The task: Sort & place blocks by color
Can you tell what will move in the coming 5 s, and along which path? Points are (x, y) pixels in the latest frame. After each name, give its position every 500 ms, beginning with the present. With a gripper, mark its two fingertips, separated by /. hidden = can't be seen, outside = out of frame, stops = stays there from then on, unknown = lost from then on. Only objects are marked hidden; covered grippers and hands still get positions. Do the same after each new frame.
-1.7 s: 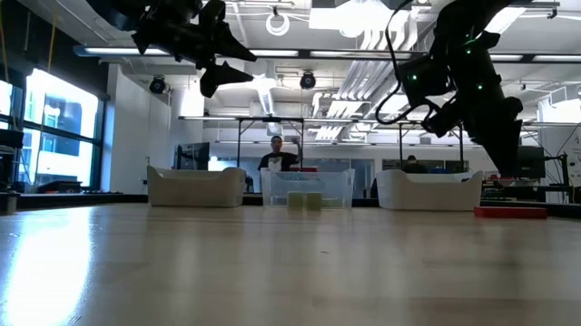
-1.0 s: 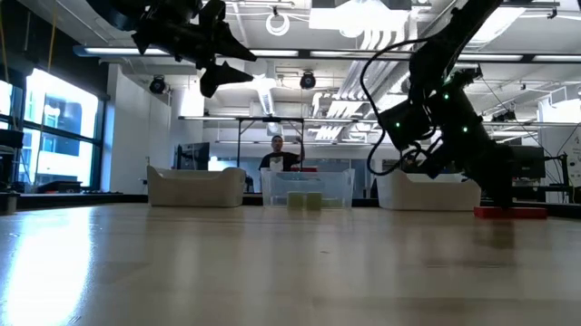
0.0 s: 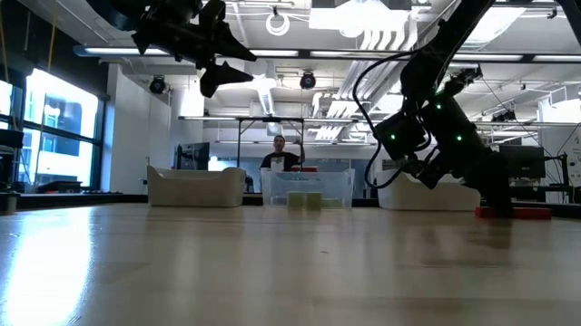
long red block: (514, 213) (424, 159) (352, 105) (321, 68) (290, 38) hidden hidden hidden hidden hidden hidden
robot's left gripper: (252, 78)/(255, 60) (252, 76)/(255, 57) (252, 62)/(250, 38) (249, 51)/(244, 24) (236, 27)/outside (227, 15)/outside outside outside outside outside outside
robot's right gripper: (507, 217)/(504, 214) (425, 173)/(427, 174) (344, 100)/(348, 104) (316, 64)/(320, 70) (278, 15)/(280, 25) outside outside outside outside outside outside

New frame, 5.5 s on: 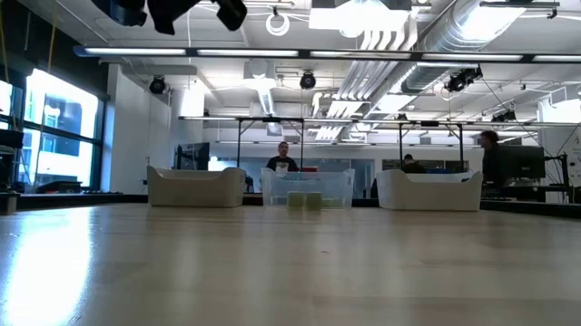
long red block: hidden hidden hidden hidden (243, 43) (217, 110) (209, 150) hidden hidden hidden hidden
robot's left gripper: outside outside outside outside (246, 47)/(246, 44) (215, 116)/(216, 114) (204, 155)/(206, 154) (200, 168)/(206, 166) (197, 147)/(205, 141) (184, 116)/(189, 107) (143, 90)/(143, 75)
robot's right gripper: outside outside outside outside (268, 6)/(274, 20) (280, 29)/(286, 41) (282, 36)/(288, 47) (284, 41)/(290, 50) (285, 42)/(290, 51) (285, 44)/(291, 54) (285, 52)/(292, 62)

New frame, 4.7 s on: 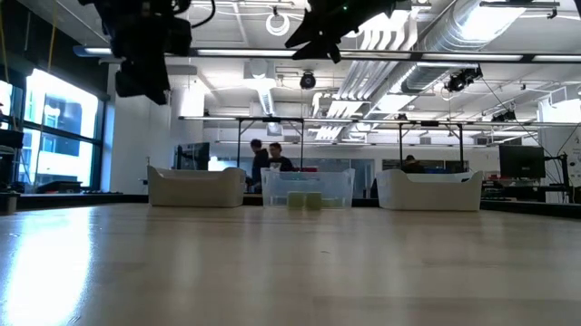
robot's left gripper: (166, 105)/(169, 93) (119, 79)/(117, 61) (54, 62)/(44, 39) outside outside outside outside outside outside (17, 229)/outside (167, 162)/(156, 158)

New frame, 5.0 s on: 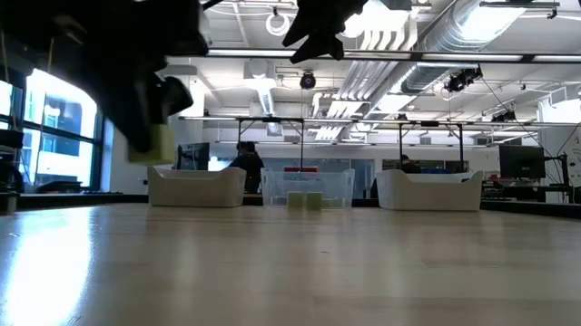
yellow cube block: (151, 145) (237, 123) (267, 103) (281, 114) (285, 146) (281, 163) (281, 198) stops
robot's left gripper: (167, 162)/(156, 158) (239, 131)/(239, 128) (267, 103)/(272, 100) (277, 113)/(282, 110) (284, 146)/(289, 144) (280, 163)/(288, 160) (282, 159)/(291, 155) (288, 106)/(295, 99) (273, 54)/(277, 43) (226, 43)/(227, 29) (184, 58)/(182, 43)
robot's right gripper: (284, 46)/(291, 61) (295, 67)/(304, 75) (296, 66)/(307, 73) (301, 66)/(312, 72) (304, 70)/(316, 76) (311, 79)/(322, 85) (312, 81)/(323, 87) (302, 75)/(312, 83) (284, 59)/(291, 72) (270, 66)/(278, 83) (251, 37)/(259, 64)

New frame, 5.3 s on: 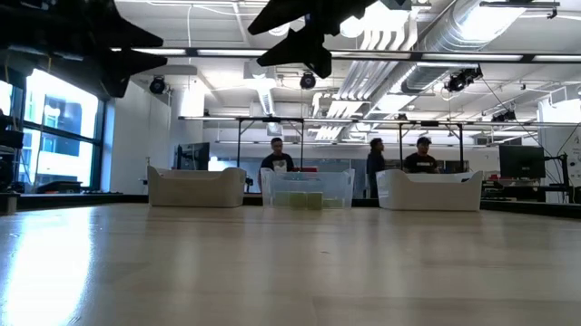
robot's left gripper: (169, 62)/(166, 46) (156, 77)/(152, 62) (158, 86)/(154, 71) stops
robot's right gripper: (252, 34)/(259, 62) (252, 33)/(260, 60) outside/(301, 23) outside/(386, 25) (456, 25)/(442, 48) (469, 48)/(454, 69) (467, 60)/(452, 81) (464, 77)/(452, 97) stops

